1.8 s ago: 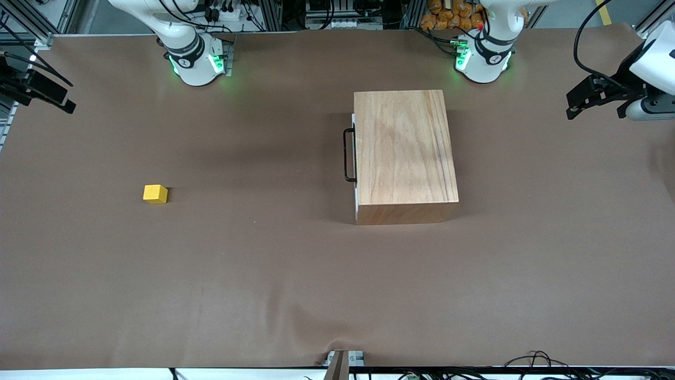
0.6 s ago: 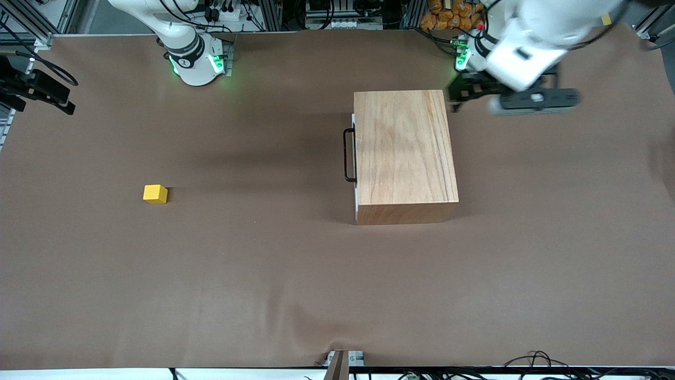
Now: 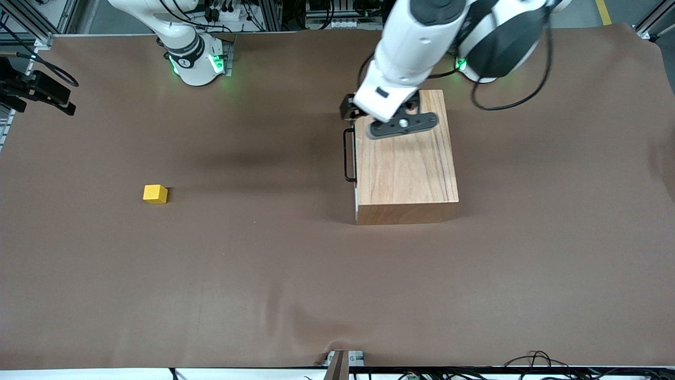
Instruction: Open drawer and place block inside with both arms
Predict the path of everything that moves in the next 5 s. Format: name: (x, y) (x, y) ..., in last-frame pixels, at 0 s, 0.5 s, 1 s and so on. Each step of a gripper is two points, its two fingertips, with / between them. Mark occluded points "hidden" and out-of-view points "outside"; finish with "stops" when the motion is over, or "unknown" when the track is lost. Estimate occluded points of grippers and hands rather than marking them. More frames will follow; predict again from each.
wooden drawer with black handle: (398, 156) (398, 156) (398, 156) (398, 156) (398, 156) (398, 156) (398, 156) (395, 156) (393, 156) (388, 156) (381, 156)
robot's left gripper: (351, 121)/(389, 115) (314, 133)/(349, 124) (296, 145)/(328, 136) (307, 147)/(337, 140) (317, 150)/(344, 143) (322, 158)/(349, 152) (320, 163)/(347, 158) (315, 164)/(342, 159) (310, 164)/(338, 160) (303, 165)/(331, 161) (296, 165)/(324, 162)

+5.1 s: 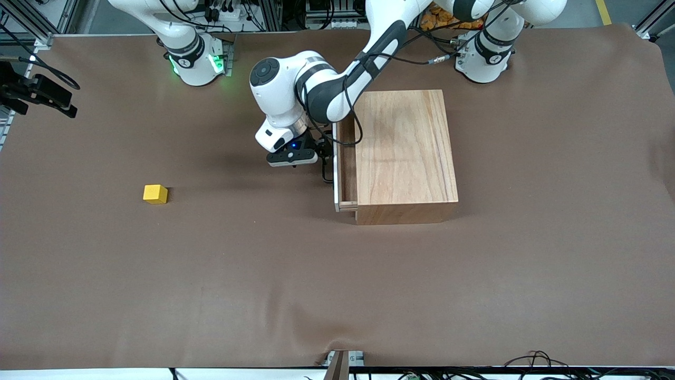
wooden drawer with black handle: (380, 156) (374, 156) (363, 156) (356, 156) stops
robot's left gripper: (294, 164)/(323, 162) (288, 164)/(317, 163) (277, 164)/(306, 162) (272, 161)/(301, 160) (274, 155)/(304, 153) (303, 152)/(340, 143) (395, 152)/(437, 138) (500, 155)/(547, 144) (589, 140)/(641, 135) (605, 120)/(652, 118) (600, 116)/(647, 117)
robot's right gripper: (28, 111)/(74, 113) (28, 111)/(74, 113) (28, 111)/(74, 113) (28, 111)/(74, 114) (29, 111)/(74, 114) (57, 138)/(98, 141) (96, 171)/(129, 170) (127, 192)/(155, 188) (139, 196)/(164, 192) (150, 193)/(165, 191) (149, 195)/(164, 193)

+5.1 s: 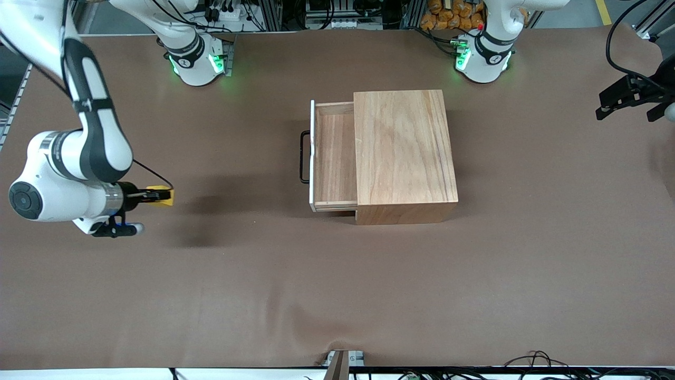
yellow block: (160, 195) (259, 169) (286, 165) (309, 161) (330, 158) stops
robot's left gripper: (600, 116)/(647, 117) (590, 115)/(638, 117) (590, 116)/(638, 118) (597, 116)/(646, 118) (596, 118)/(644, 120) (594, 118)/(643, 120) (592, 117)/(640, 120) (573, 113)/(619, 117) (566, 115)/(611, 115) stops
robot's right gripper: (152, 195)/(168, 194) (249, 170)/(268, 169) (309, 144)/(329, 144) (321, 152)/(340, 152) (313, 153)/(346, 154) (252, 176)/(287, 184) (161, 190)/(190, 207) (89, 174)/(124, 190) (45, 127)/(88, 139) (37, 124)/(80, 133) (31, 126)/(76, 133)

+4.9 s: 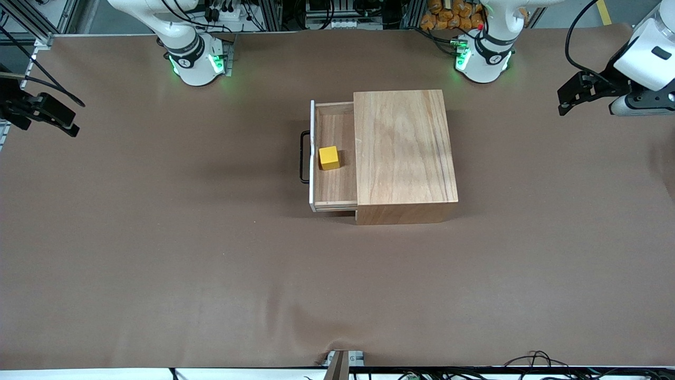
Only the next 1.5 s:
robot's right gripper: (30, 126)/(75, 133) (40, 129)/(86, 129) stops

